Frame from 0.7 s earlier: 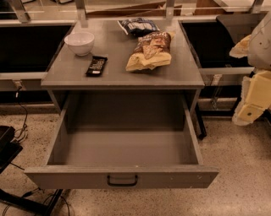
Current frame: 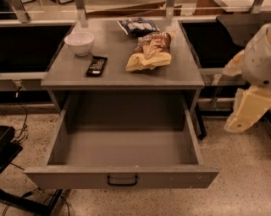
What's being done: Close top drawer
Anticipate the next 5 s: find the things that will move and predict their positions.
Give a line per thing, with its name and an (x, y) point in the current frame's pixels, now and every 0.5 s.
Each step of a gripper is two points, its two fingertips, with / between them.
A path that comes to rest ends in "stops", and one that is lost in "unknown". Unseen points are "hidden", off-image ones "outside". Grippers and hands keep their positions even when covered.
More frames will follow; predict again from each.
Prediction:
gray top drawer: (123, 142) (123, 142) (123, 142) (123, 142) (123, 142) (123, 142) (123, 142) (123, 142) (123, 142) (123, 138) (123, 133)
robot gripper: (224, 73)/(230, 129) (225, 121)/(229, 156) (225, 169)/(227, 183) (219, 185)/(220, 197) (213, 201)/(213, 212) (194, 209)/(195, 214) (180, 205)/(182, 214) (170, 196)/(171, 210) (161, 189)/(162, 200) (159, 181)/(159, 191) (154, 169)/(155, 178)

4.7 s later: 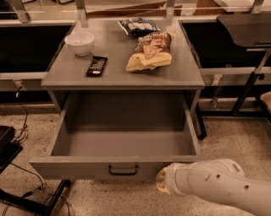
gray top drawer: (123, 137) (123, 131) (124, 125) (124, 119) (124, 116) (124, 113) (124, 111) stops
robot gripper: (157, 178)/(158, 187) (153, 165)/(154, 173) (150, 151)/(150, 159) (146, 140)/(146, 147) (144, 133)/(144, 140) (145, 126)/(145, 132) (146, 120)/(146, 126) (146, 119)/(146, 127) (145, 117)/(147, 133) (146, 116)/(147, 138) (145, 117)/(147, 134)

